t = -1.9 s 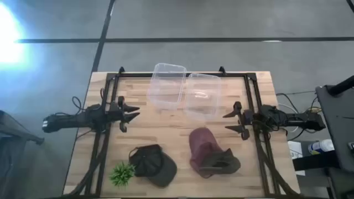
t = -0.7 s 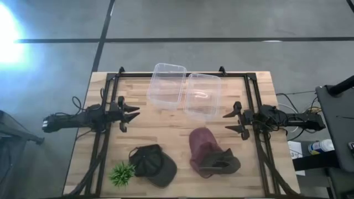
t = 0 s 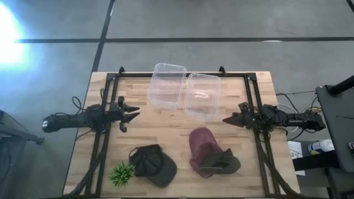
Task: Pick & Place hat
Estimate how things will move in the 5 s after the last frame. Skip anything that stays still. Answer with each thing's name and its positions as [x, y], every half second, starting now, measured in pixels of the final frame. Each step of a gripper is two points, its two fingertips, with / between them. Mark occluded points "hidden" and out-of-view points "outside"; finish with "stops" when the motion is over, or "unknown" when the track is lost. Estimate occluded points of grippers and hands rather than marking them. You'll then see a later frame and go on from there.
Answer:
dark olive cap: [220, 163] [220, 163] [220, 163] [220, 163] [220, 163] [219, 159] [219, 90] [215, 92] [210, 95] [206, 98] [204, 100]
clear plastic bin: [202, 97] [202, 97] [202, 97] [202, 97] [202, 97] [202, 97] [202, 97] [210, 97] stops
robot's left gripper: [139, 109]/[139, 113] [139, 109]/[139, 113] [139, 109]/[139, 113] [139, 109]/[139, 113] [139, 109]/[139, 113] [139, 109]/[139, 113] [139, 109]/[139, 113] [139, 108]/[139, 112] [133, 103]/[131, 104] [140, 121]/[139, 121] [136, 141]/[135, 142]
robot's right gripper: [226, 121]/[223, 120] [236, 131]/[230, 132] [222, 157]/[223, 151] [215, 173]/[215, 164] [213, 172]/[213, 167] [209, 161]/[209, 161] [218, 87]/[218, 87] [209, 83]/[209, 83] [196, 88]/[201, 87] [183, 135]/[186, 130] [168, 155]/[171, 150]

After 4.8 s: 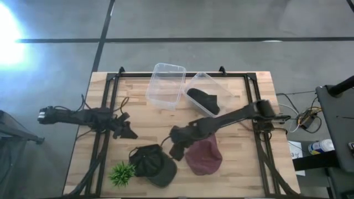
dark olive cap: [204, 100] [204, 100] [204, 100] [204, 100] [204, 100] [207, 110] [208, 118] stops
black cap: [153, 165] [157, 157] [160, 150] [177, 111] [200, 75] [212, 95] [214, 110] stops
maroon cap: [204, 151] [204, 151] [204, 151] [204, 151] [204, 151] [203, 152] [200, 155] [200, 155] [200, 155] [200, 155] [194, 158]
clear plastic bin: [208, 95] [208, 95] [208, 95] [208, 95] [208, 96] [212, 105] [213, 113] stops
robot's left gripper: [137, 137]/[137, 138] [136, 142]/[136, 143] [137, 140]/[137, 142] [139, 137]/[138, 139] [139, 136]/[139, 137] [140, 135]/[140, 136] [140, 135]/[140, 136] [142, 133]/[141, 134] [143, 131]/[143, 132] [148, 138]/[147, 140] [162, 144]/[162, 147]
robot's right gripper: [173, 151]/[176, 146] [165, 163]/[167, 159] [166, 158]/[166, 158] [188, 111]/[188, 111] [218, 77]/[218, 77] [226, 100]/[226, 100] [223, 109]/[223, 108] [219, 103]/[224, 99] [226, 145]/[232, 141] [215, 169]/[221, 167] [196, 167]/[201, 165]

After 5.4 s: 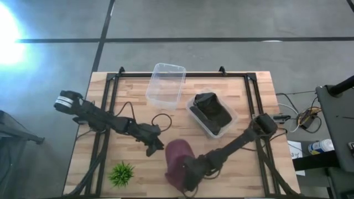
dark olive cap: [206, 119] [206, 119] [206, 119] [206, 119] [206, 119] [206, 119] [206, 119] [205, 116] [203, 113] [201, 104] [198, 95]
black cap: [212, 109] [212, 109] [212, 109] [212, 109] [212, 109] [212, 109] [212, 109] [212, 108] [211, 105] [208, 96] [205, 86]
maroon cap: [183, 165] [182, 165] [179, 163] [178, 155] [169, 132] [151, 73] [165, 83] [165, 86] stops
clear plastic bin: [212, 113] [212, 113] [212, 113] [212, 113] [212, 113] [212, 113] [212, 113] [211, 111] [209, 109] [206, 100] [203, 90]
robot's left gripper: [164, 146]/[165, 148] [167, 139]/[168, 142] [165, 143]/[165, 146] [170, 149]/[169, 152] [161, 136]/[161, 136] [144, 83]/[145, 83] [162, 80]/[162, 81] [154, 89]/[157, 94] [148, 115]/[151, 120] [146, 112]/[150, 116] [123, 92]/[129, 93]
robot's right gripper: [187, 180]/[190, 175] [184, 162]/[188, 159] [178, 161]/[182, 157] [173, 152]/[177, 148] [179, 143]/[182, 138] [197, 114]/[201, 109] [192, 120]/[196, 116] [225, 144]/[230, 140] [212, 134]/[217, 131] [191, 113]/[196, 110] [211, 116]/[216, 114]

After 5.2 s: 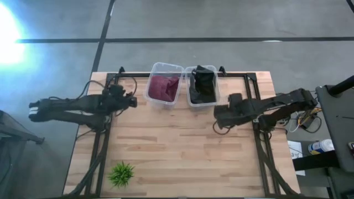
robot's left gripper: [126, 90]/[131, 92] [129, 80]/[135, 81] [142, 92]/[146, 93] [144, 96]/[148, 100] [133, 111]/[131, 115] [127, 115]/[122, 121] [131, 122]/[127, 127] [139, 124]/[137, 127] [135, 130]/[131, 136] [139, 112]/[138, 118] [140, 113]/[140, 120]
robot's right gripper: [224, 108]/[230, 108] [226, 97]/[232, 97] [217, 98]/[222, 98] [219, 93]/[225, 91] [219, 110]/[222, 106] [224, 123]/[222, 118] [231, 124]/[228, 119] [225, 130]/[223, 125] stops

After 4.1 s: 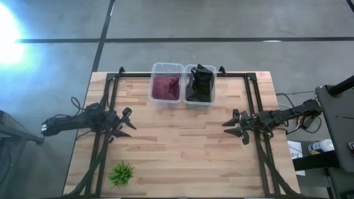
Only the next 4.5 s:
robot's left gripper: [135, 129]/[131, 136] [138, 107]/[139, 113] [140, 113]/[140, 120] stops
robot's right gripper: [224, 131]/[222, 126] [224, 131]/[222, 126] [224, 131]/[222, 126] [224, 131]/[222, 126] [224, 129]/[222, 124] [226, 124]/[224, 118] stops

